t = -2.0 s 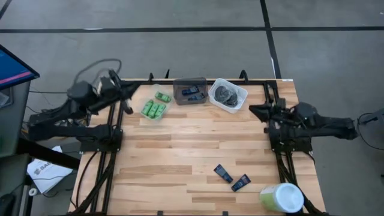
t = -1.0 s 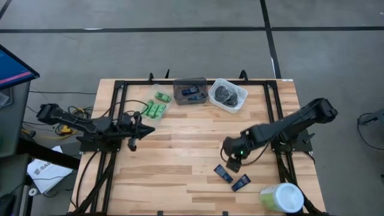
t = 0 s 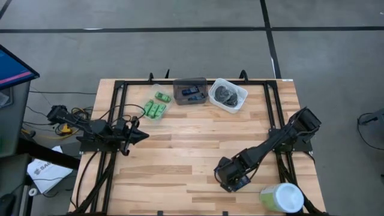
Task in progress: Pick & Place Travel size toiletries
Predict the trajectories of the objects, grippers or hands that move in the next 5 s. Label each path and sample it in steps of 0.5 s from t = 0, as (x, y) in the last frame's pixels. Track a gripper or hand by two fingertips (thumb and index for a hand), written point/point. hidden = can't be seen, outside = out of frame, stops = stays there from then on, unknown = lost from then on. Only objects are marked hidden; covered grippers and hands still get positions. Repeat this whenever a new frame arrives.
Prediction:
dark blue toiletry tube: (223, 173) (223, 173) (212, 155) (200, 131) (191, 108) (185, 95) stops
robot's right gripper: (228, 183)/(234, 176) (228, 182)/(232, 176) (222, 171)/(224, 168) (202, 118)/(204, 115) (196, 88)/(197, 85) (194, 93)/(195, 87) (199, 98)/(202, 91) (211, 137)/(213, 129) (241, 174)/(240, 163) (240, 192)/(236, 180) (239, 194)/(235, 182)

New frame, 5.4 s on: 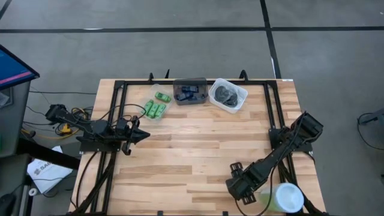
robot's right gripper: (239, 193)/(235, 182) (235, 191)/(232, 181) (232, 187)/(231, 182) (209, 178)/(208, 173) (183, 134)/(182, 130) (183, 89)/(183, 85) (189, 88)/(190, 84) (190, 93)/(190, 87) (189, 90)/(189, 80) (217, 75)/(217, 75) (253, 82)/(253, 82)

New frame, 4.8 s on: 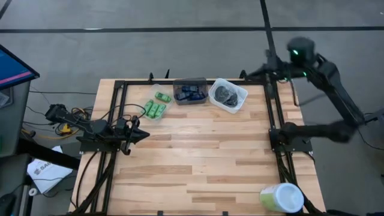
hand on the left: outside outside outside outside outside outside outside (11, 210)/(4, 207) (14, 207)/(10, 201) (15, 207)/(13, 201) (14, 208)/(13, 201)
robot's left gripper: (150, 134)/(150, 134) (149, 131)/(149, 131) (146, 121)/(146, 121) stops
robot's right gripper: (245, 78)/(245, 78) (257, 91)/(257, 91) (249, 101)/(249, 101) (243, 113)/(243, 113) (239, 117)/(239, 117) stops

